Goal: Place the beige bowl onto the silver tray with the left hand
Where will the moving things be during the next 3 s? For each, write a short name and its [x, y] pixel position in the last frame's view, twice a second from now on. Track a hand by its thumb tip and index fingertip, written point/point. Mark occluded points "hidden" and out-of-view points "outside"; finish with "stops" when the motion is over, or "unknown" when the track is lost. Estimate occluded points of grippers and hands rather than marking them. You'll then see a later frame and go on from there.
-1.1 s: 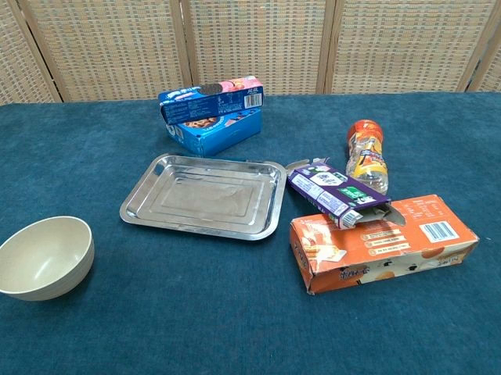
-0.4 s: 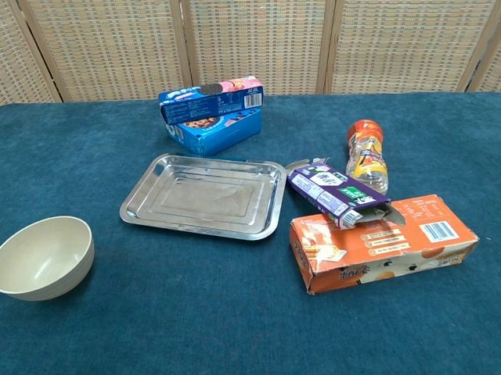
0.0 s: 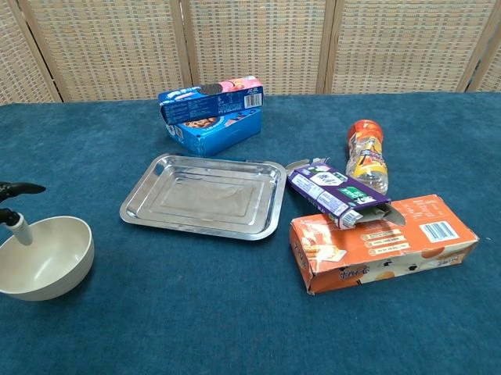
beige bowl: [45, 258] [45, 258] [32, 227] [97, 173] [175, 170] [189, 176] [192, 181]
five-fingered robot hand: [0, 288]/[27, 243] [2, 295]/[18, 273] [3, 270]/[1, 259] [75, 209]/[75, 198] [156, 198]/[158, 187] [141, 192]/[150, 159] [67, 167]/[94, 83]

